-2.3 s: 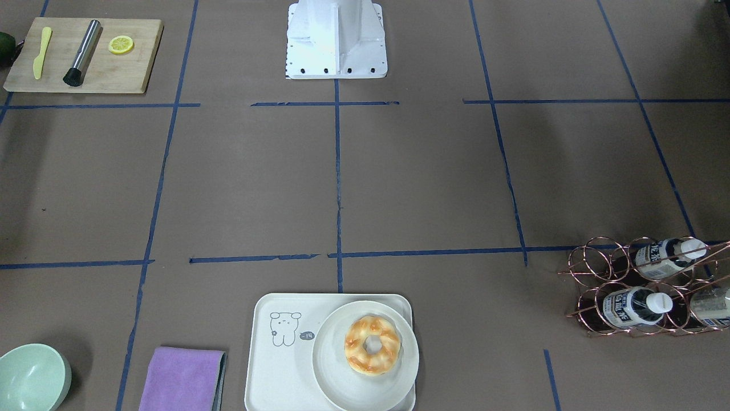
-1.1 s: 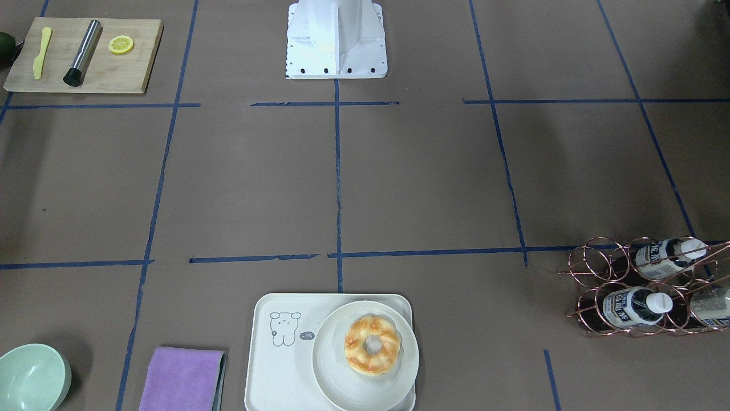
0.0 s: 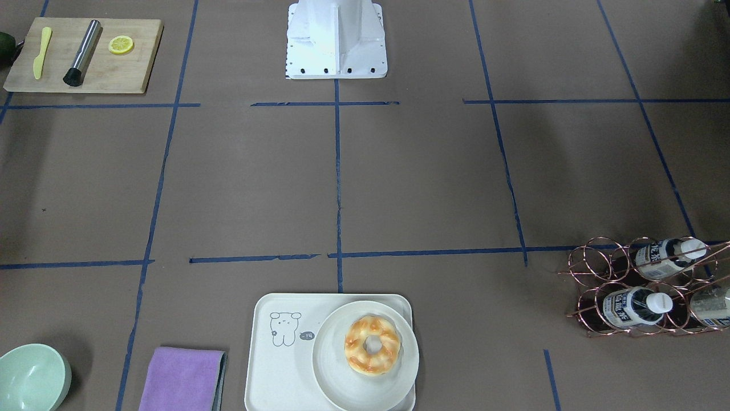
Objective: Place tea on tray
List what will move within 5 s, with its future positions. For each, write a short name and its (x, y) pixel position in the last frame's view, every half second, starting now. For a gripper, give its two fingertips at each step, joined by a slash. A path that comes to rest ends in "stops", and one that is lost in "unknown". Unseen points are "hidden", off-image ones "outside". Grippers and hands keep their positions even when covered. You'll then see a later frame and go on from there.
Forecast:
robot's left gripper: outside outside/(727, 149) outside/(698, 169) outside/(692, 194) outside/(683, 222) outside/(683, 246) (710, 250)/(663, 247) (700, 252)/(661, 249) (699, 252)/(663, 249) (705, 254)/(668, 252) (704, 256)/(671, 254)

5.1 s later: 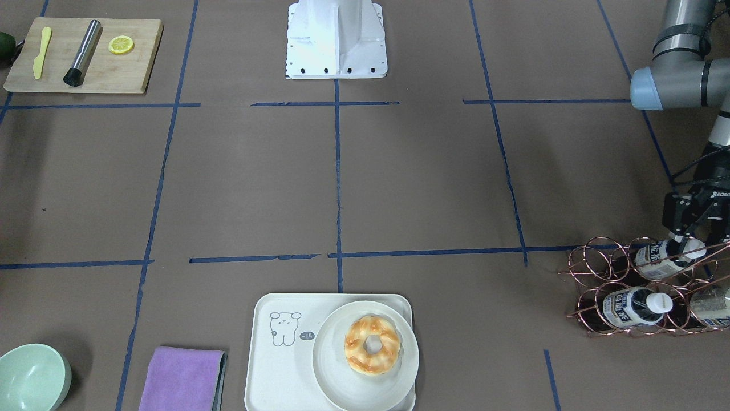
tea bottle with white cap: (656, 260) (656, 260) (662, 259) (669, 251) (676, 240) (677, 206) (622, 182) (533, 168) (473, 171) (415, 175) (358, 180)
tea bottle with white cap: (707, 306) (707, 306) (707, 306) (706, 303) (705, 298) (704, 291) stops
robot's left gripper: (703, 257)/(672, 255) (703, 257)/(674, 255) (703, 258)/(685, 257) outside/(715, 250) outside/(718, 237) outside/(726, 189) (729, 163)/(707, 164) (582, 152)/(560, 152) (460, 162)/(440, 162) (386, 176)/(367, 176) (361, 168)/(343, 168)

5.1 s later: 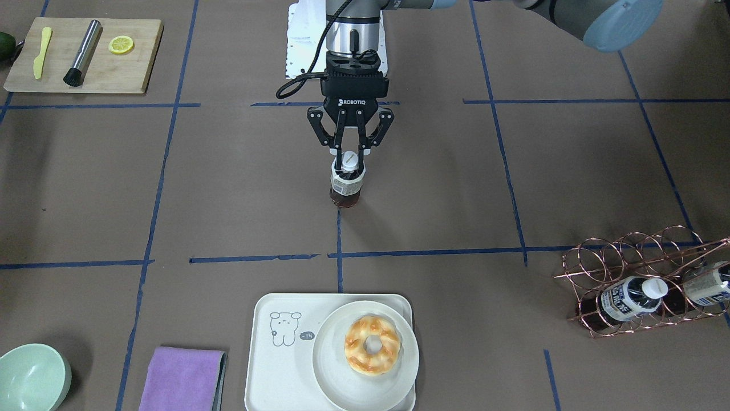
robot's left gripper: (359, 167)/(341, 167) (355, 168)/(337, 167) (361, 165)/(327, 164) (367, 151)/(316, 147) (429, 144)/(378, 140) (517, 149)/(467, 149) (589, 145)/(540, 150) (635, 136)/(586, 143) (685, 132)/(634, 136) outside/(690, 146) outside/(706, 151)
robot's right gripper: outside outside outside outside outside (18, 173)/outside (132, 158)/(85, 166) (232, 133)/(180, 135) (288, 116)/(237, 115) (313, 109)/(264, 109) (354, 128)/(306, 126)

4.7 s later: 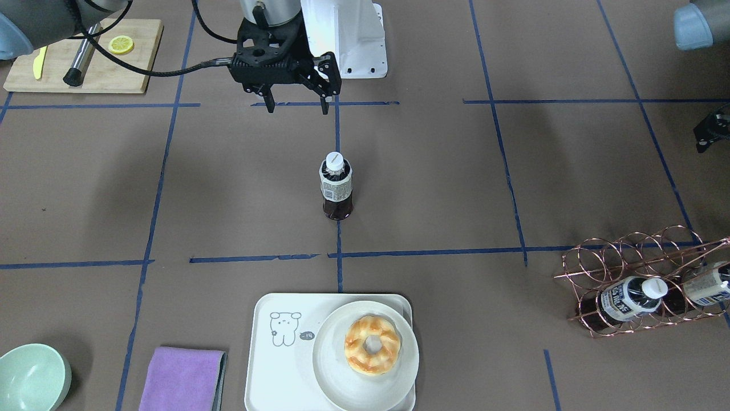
tea bottle with white cap: (336, 188) (336, 188) (336, 188) (336, 188) (336, 188) (336, 188) (335, 187) (332, 185) (328, 188) (313, 255) (298, 298)
robot's right gripper: (326, 113)/(277, 111) (363, 140)/(315, 138) (363, 155)/(316, 155) (358, 163)/(315, 162) (356, 172)/(320, 172) (354, 173)/(322, 173) (353, 169)/(322, 169) (345, 170)/(328, 170) (335, 167)/(317, 166) (317, 219)/(296, 217) (300, 313)/(277, 311)

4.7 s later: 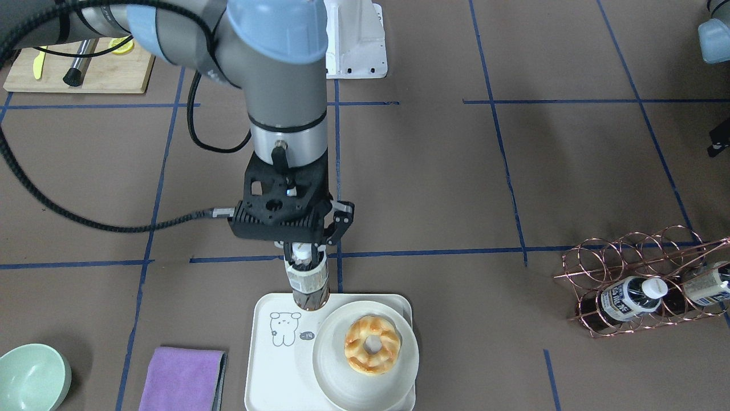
tea bottle with white cap: (308, 277) (293, 309) (278, 340) (270, 351) (265, 354) stops
robot's left gripper: outside/(711, 154) outside/(713, 154) outside/(714, 153) outside/(714, 153) outside/(714, 153) outside/(714, 153) outside/(715, 155) outside/(714, 155) outside/(713, 153) outside/(722, 150) outside
robot's right gripper: (316, 255)/(294, 253) (288, 326)/(265, 324) (276, 339)/(253, 337) (272, 346)/(250, 344) (271, 348)/(250, 346) (274, 349)/(244, 346) (287, 347)/(228, 344) (248, 291)/(185, 290) (146, 184)/(86, 188) (21, 160)/outside outside

